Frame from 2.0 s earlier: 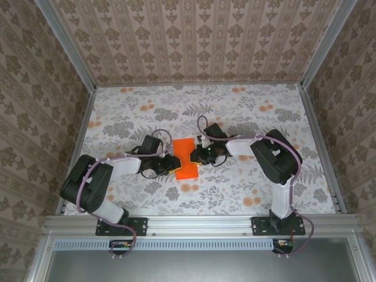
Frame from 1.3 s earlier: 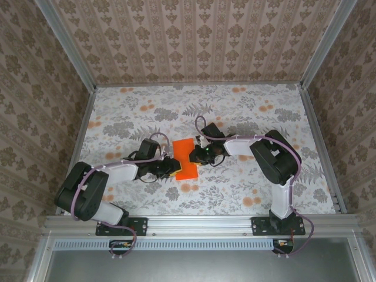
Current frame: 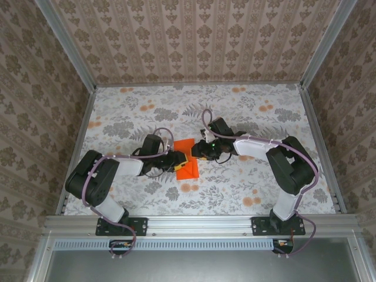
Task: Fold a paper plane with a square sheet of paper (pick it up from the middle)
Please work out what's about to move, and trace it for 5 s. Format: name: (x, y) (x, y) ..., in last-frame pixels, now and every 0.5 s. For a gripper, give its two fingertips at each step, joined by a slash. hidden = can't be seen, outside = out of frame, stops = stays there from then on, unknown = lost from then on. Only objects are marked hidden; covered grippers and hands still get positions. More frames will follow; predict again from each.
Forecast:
robot's right gripper: (191, 156)/(196, 157) (190, 163)/(194, 165) (191, 161)/(191, 161) (193, 160)/(193, 160) (194, 158)/(194, 158) stops

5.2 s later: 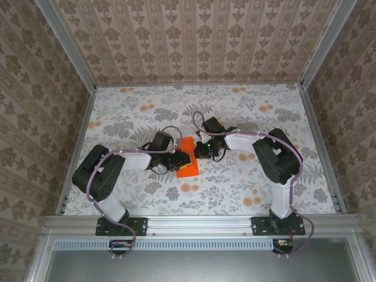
robot's left gripper: (188, 164)/(191, 163) (188, 164)/(191, 163) (188, 165)/(191, 163) (187, 166)/(189, 164) (188, 166)/(190, 164) (188, 166)/(190, 164) (185, 162)/(187, 160) (184, 160)/(186, 159) stops
robot's right gripper: (195, 157)/(195, 157) (195, 156)/(195, 156) (195, 156)/(195, 156) (193, 155)/(196, 155) (194, 153)/(195, 154) (192, 156)/(193, 156) (192, 157)/(193, 157) (192, 158)/(193, 158) (192, 156)/(194, 156) (186, 167)/(186, 167) (189, 170)/(190, 170)

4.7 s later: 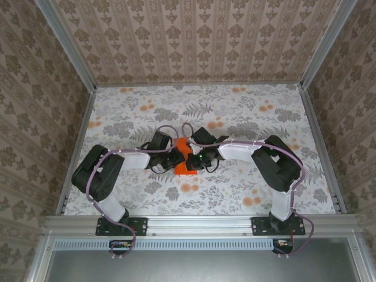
robot's left gripper: (182, 161)/(183, 160) (182, 161)/(183, 160) (182, 161)/(183, 161) (182, 161)/(183, 161) (182, 161)/(183, 161) (182, 161)/(183, 161) (182, 161)/(183, 161) (183, 161)/(185, 160) (189, 164)/(190, 164) (188, 164)/(189, 164) (174, 157)/(175, 156)
robot's right gripper: (187, 169)/(188, 169) (190, 170)/(190, 170) (191, 171)/(191, 171) (197, 176)/(197, 176) (188, 165)/(188, 165) (191, 172)/(191, 172) (196, 174)/(196, 174) (194, 170)/(194, 170) stops

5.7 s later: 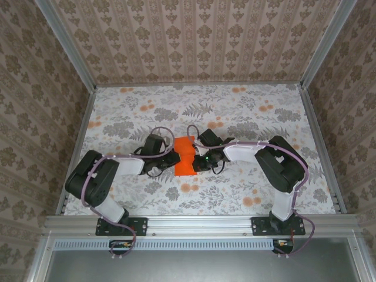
robot's left gripper: (179, 159)/(179, 159) (180, 159)/(180, 159) (180, 159)/(180, 159) (182, 158)/(182, 158) (183, 159)/(183, 159) (183, 158)/(183, 158) (173, 155)/(181, 148) (167, 160)/(178, 150) (178, 160)/(186, 154) (185, 158)/(189, 155) (188, 154)/(189, 154)
robot's right gripper: (195, 170)/(195, 170) (193, 171)/(194, 171) (184, 165)/(184, 165) (186, 167)/(186, 167) (188, 169)/(189, 169) (200, 179)/(200, 179) (193, 158)/(201, 159) (192, 156)/(194, 157) (196, 155)/(197, 155) (196, 154)/(197, 154) (200, 148)/(208, 151)

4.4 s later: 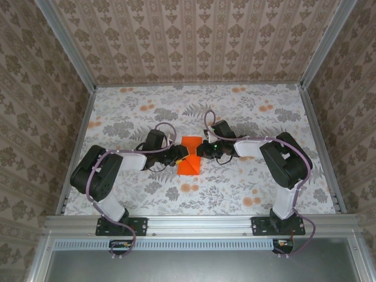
orange folded paper: (190, 156) (190, 154) (177, 141) (151, 142) (142, 154) (155, 159) (174, 155) (175, 154) (175, 154) (181, 158) (189, 163)
robot's left gripper: (184, 158)/(189, 154) (188, 155)/(189, 155) (182, 152)/(182, 152) (153, 137)/(153, 137) (155, 147)/(156, 147) (174, 157)/(178, 159) (188, 153)/(199, 155) (154, 144)/(171, 137) (133, 161)/(148, 149) (137, 160)/(151, 148) (155, 157)/(168, 149)
robot's right gripper: (196, 154)/(197, 154) (198, 150)/(205, 152) (209, 144)/(221, 147) (217, 143)/(231, 146) (221, 144)/(235, 148) (227, 145)/(241, 150) (227, 146)/(242, 151) (205, 144)/(219, 146) (162, 156)/(170, 155) (169, 167)/(178, 164) (180, 171)/(191, 166)

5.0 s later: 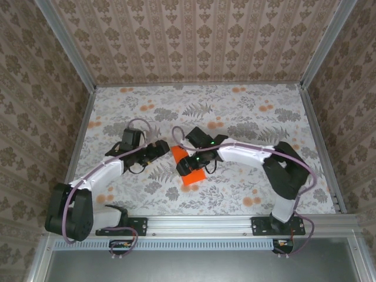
orange folded paper: (189, 163) (189, 163) (189, 163) (189, 163) (189, 163) (188, 163) (184, 161) (179, 158) stops
robot's left gripper: (155, 157)/(168, 149) (179, 160)/(186, 157) (180, 159)/(186, 156) (181, 161)/(186, 158) (181, 162)/(186, 159) (181, 162)/(186, 159) (181, 161)/(187, 157) (173, 154)/(178, 151) (172, 156)/(176, 153) stops
robot's right gripper: (180, 172)/(191, 166) (196, 168)/(208, 169) (194, 173)/(203, 175) (196, 175)/(203, 177) (199, 174)/(202, 175) (200, 173)/(201, 174) (193, 170)/(193, 170) (190, 170)/(190, 170) (193, 169)/(194, 170) (185, 167)/(185, 167) (180, 166)/(181, 166)

